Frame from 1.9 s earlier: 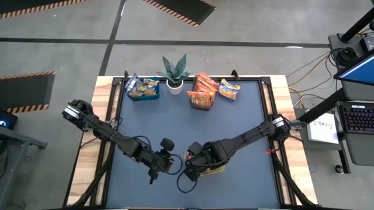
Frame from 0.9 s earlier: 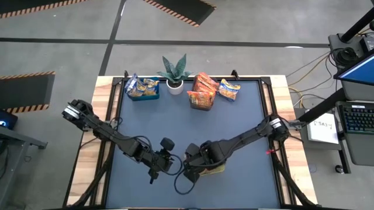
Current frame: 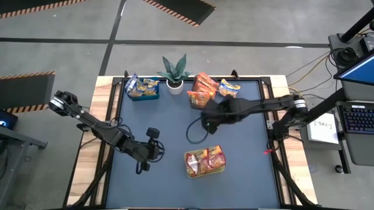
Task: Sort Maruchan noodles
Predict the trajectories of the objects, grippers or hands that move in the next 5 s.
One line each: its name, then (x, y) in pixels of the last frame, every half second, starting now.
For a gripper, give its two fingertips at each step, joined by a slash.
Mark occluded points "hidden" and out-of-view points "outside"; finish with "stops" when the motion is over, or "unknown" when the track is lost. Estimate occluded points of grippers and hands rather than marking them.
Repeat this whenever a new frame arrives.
robot's left gripper: (165, 150)/(164, 152) (163, 147)/(163, 149) (166, 146)/(165, 148) (165, 120)/(166, 122) (165, 109)/(166, 111) (166, 112)/(166, 114) (168, 116)/(168, 117) (168, 116)/(169, 118) (169, 116)/(169, 117) (165, 110)/(165, 112) (166, 112)/(166, 114)
robot's right gripper: (214, 114)/(214, 114) (218, 99)/(218, 99) (216, 104)/(216, 104) (223, 96)/(223, 96) (229, 89)/(231, 89) (235, 88)/(242, 89) (232, 89)/(239, 90) (233, 90)/(238, 92) (232, 87)/(237, 90) (233, 88)/(239, 90) (226, 89)/(231, 90)

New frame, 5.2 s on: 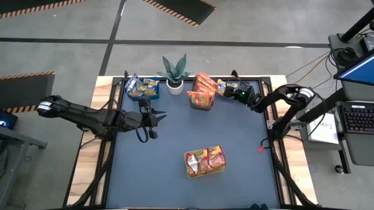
blue Maruchan noodle packet: (227, 88) (226, 85) (225, 82) (223, 80) (215, 84) (199, 95) (184, 106) (171, 108) (163, 98) (154, 88) (148, 83)
robot's left gripper: (166, 112)/(166, 114) (166, 112)/(166, 114) (166, 113)/(166, 114) (166, 113)/(167, 115) (171, 117)/(171, 120) (173, 111)/(175, 120) (169, 110)/(170, 121) (170, 111)/(171, 120) (169, 109)/(170, 116) (153, 92)/(157, 95) (133, 80)/(138, 81)
robot's right gripper: (225, 88)/(230, 90) (226, 88)/(228, 88) (227, 82)/(227, 82) (228, 75)/(228, 75) (222, 83)/(222, 83) (210, 100)/(210, 100) (190, 112)/(190, 112) (181, 114)/(181, 114) (178, 116)/(178, 111) (191, 99)/(195, 90) (197, 102)/(200, 93)

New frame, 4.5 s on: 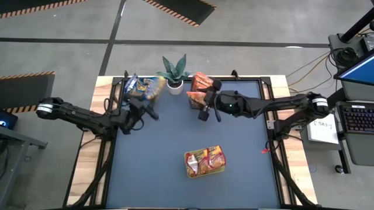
blue Maruchan noodle packet: (154, 88) (148, 83) (141, 78) (140, 80) (141, 81) stops
robot's left gripper: (153, 92)/(157, 95) (133, 80)/(138, 81) (139, 81)/(143, 82) (139, 84)/(144, 84) (139, 84)/(144, 85) (139, 86)/(145, 87) (135, 83)/(144, 84) (134, 76)/(143, 76) (135, 77)/(143, 79) (129, 80)/(137, 81) (128, 81)/(137, 81)
robot's right gripper: (191, 99)/(195, 90) (197, 102)/(200, 93) (201, 92)/(205, 84) (204, 84)/(209, 77) stops

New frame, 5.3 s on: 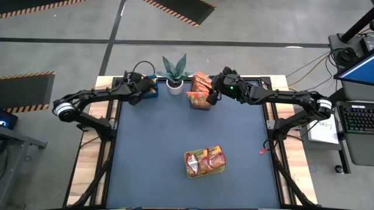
robot's left gripper: (128, 79)/(136, 80) (145, 84)/(152, 89) (153, 85)/(158, 90) (151, 83)/(155, 87) (149, 84)/(151, 85) (149, 80)/(149, 80) (147, 79)/(151, 80) (147, 82)/(154, 84) (148, 84)/(153, 85) (151, 87)/(152, 88) (149, 81)/(149, 81)

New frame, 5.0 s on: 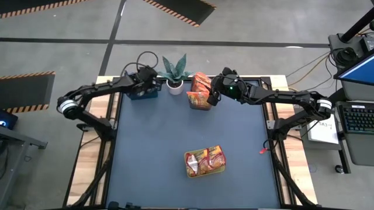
robot's left gripper: (149, 81)/(149, 81) (144, 82)/(145, 82) (138, 84)/(139, 84) (157, 109)/(158, 110) (144, 113)/(144, 115) (143, 114)/(143, 115) (146, 116)/(146, 118) stops
robot's right gripper: (205, 85)/(209, 78) (205, 85)/(209, 78) (205, 85)/(209, 78) (203, 96)/(205, 88) (221, 105)/(223, 97) (232, 112)/(233, 103) (231, 114)/(232, 105) (231, 117)/(233, 110) stops

